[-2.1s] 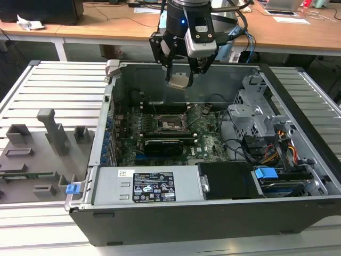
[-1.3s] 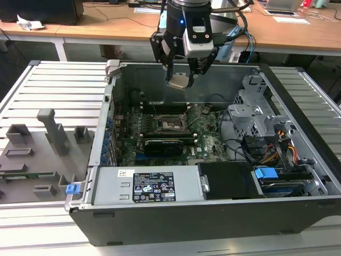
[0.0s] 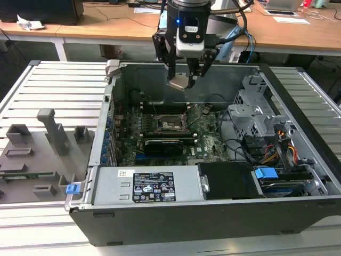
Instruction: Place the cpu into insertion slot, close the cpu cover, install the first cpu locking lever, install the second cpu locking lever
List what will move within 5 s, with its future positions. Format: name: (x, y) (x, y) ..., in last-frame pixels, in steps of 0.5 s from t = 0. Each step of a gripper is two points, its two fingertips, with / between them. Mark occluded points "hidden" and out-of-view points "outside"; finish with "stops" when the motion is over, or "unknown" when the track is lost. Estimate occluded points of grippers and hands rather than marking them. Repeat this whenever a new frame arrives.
gripper: (190, 87)/(173, 80) (190, 88)/(174, 80) (190, 88)/(174, 80) (190, 89)/(175, 80) (190, 89)/(176, 80) (190, 89)/(177, 80) (190, 90)/(177, 80) (190, 91)/(178, 81) (189, 92)/(179, 81) stops

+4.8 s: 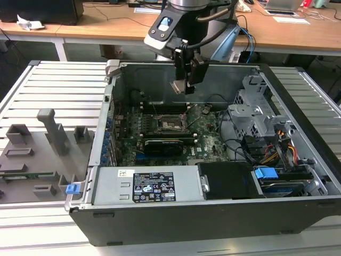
silver CPU chip: (182, 86) (182, 87) (182, 88) (183, 89) (182, 91) (182, 92) (181, 94) (181, 95) (180, 97) (179, 99) (179, 101)
gripper: (189, 94)/(181, 82) (188, 95)/(181, 83) (187, 96)/(183, 84) (186, 98)/(183, 86) (185, 99)/(182, 87) (184, 100)/(182, 88) (184, 101)/(182, 89) (183, 102)/(181, 90) (183, 104)/(180, 93) (182, 107)/(180, 95) (181, 109)/(179, 98)

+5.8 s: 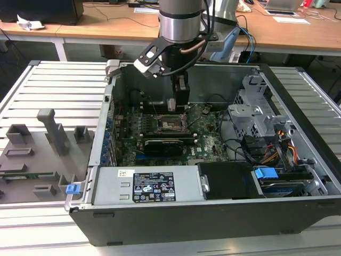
silver CPU chip: (177, 105) (177, 106) (176, 108) (175, 110) (174, 113) (174, 114) (173, 116) (173, 117) (172, 119) stops
gripper: (180, 112)/(178, 101) (179, 113)/(177, 102) (178, 115)/(176, 104) (177, 118)/(175, 107) (177, 120)/(175, 109) (176, 123)/(174, 112) (175, 125)/(173, 114) (175, 126)/(173, 115) stops

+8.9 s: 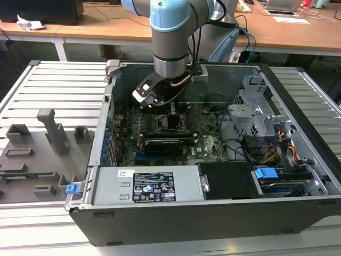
gripper: (173, 130)/(171, 119) (173, 131)/(171, 119) (173, 130)/(171, 119) (173, 130)/(172, 120) (173, 131)/(172, 119) (173, 129)/(172, 116) (173, 126)/(172, 118) (173, 122)/(173, 121) stops

